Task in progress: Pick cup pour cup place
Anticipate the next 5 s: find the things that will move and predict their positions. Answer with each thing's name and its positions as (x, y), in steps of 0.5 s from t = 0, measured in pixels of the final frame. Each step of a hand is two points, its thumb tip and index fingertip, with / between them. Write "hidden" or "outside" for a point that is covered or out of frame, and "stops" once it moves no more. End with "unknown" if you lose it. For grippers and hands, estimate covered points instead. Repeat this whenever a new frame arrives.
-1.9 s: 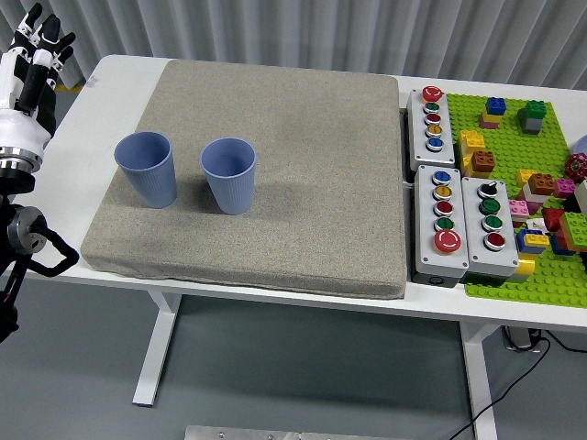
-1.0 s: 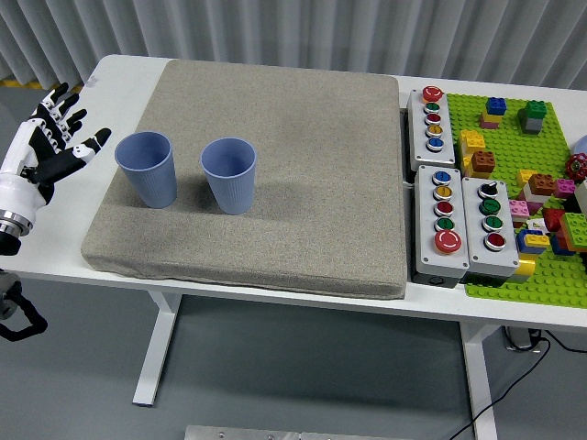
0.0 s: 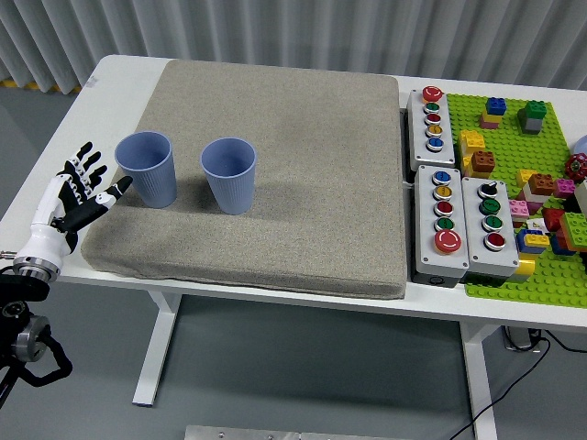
white and black robot hand: (128, 180)/(89, 145) (143, 191)/(105, 155) (151, 192)/(113, 157) (159, 188)/(121, 155) (165, 177)/(129, 147) (172, 178)/(138, 147) (172, 176)/(139, 144) (174, 175)/(142, 141) (177, 175)/(145, 137) stops

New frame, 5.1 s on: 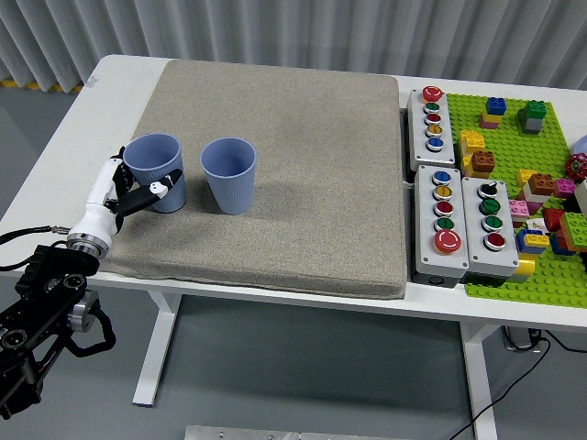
blue plastic cup: (157, 171) (155, 175) (149, 165) (153, 139) (163, 120) (176, 116) (183, 116) (183, 117) (188, 123) (195, 126) (193, 121)
white and black robot hand: (180, 172)/(148, 137) (177, 174)/(147, 140) (171, 164)/(138, 131) (178, 148)/(148, 102) (189, 138)/(162, 80) (201, 140)/(183, 76) (204, 145)/(196, 78) (202, 147)/(200, 80) (202, 152)/(206, 85) (207, 156)/(216, 91) (203, 152)/(214, 86)

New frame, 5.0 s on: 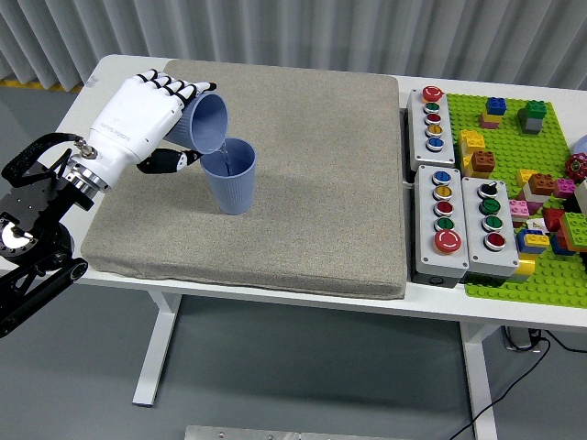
blue plastic cup: (193, 121) (191, 119) (191, 120) (190, 118) (189, 115) (191, 117) (194, 117) (201, 120) (211, 124) stops
white and black robot hand: (203, 152)/(214, 86) (201, 150)/(212, 84) (201, 150)/(213, 86) (200, 148)/(212, 83) (198, 146)/(211, 81) (201, 148)/(215, 83) (203, 148)/(217, 84) (208, 150)/(226, 87) (214, 155)/(236, 92) stops

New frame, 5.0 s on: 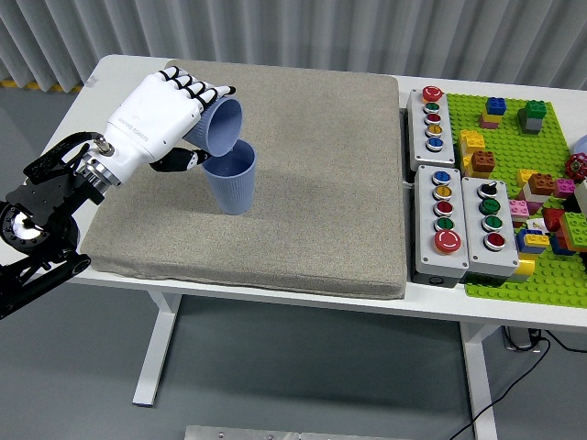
blue plastic cup: (208, 123) (182, 75) (152, 72) (110, 117) (111, 147) (120, 155) (134, 159) (139, 168) (142, 175) (145, 178) (150, 175)
white and black robot hand: (212, 153)/(233, 90) (205, 109)/(199, 33) (180, 92)/(152, 28) (133, 114)/(95, 82) (137, 141)/(97, 115) (143, 149)/(102, 126) (159, 156)/(118, 126) (164, 166)/(125, 134) (166, 173)/(128, 141) (169, 175)/(129, 144) (175, 173)/(127, 137)

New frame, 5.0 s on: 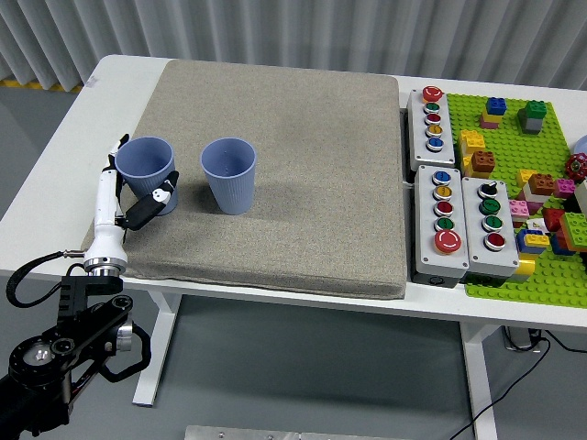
white and black robot hand: (175, 173)/(127, 137) (178, 176)/(125, 136) (177, 181)/(124, 140) (162, 184)/(109, 143) (129, 151)/(71, 106) (63, 44)/(25, 8) (14, 25)/(15, 0) (1, 46)/(7, 2) (0, 54)/(6, 5) (0, 55)/(2, 5) (0, 54)/(0, 4)

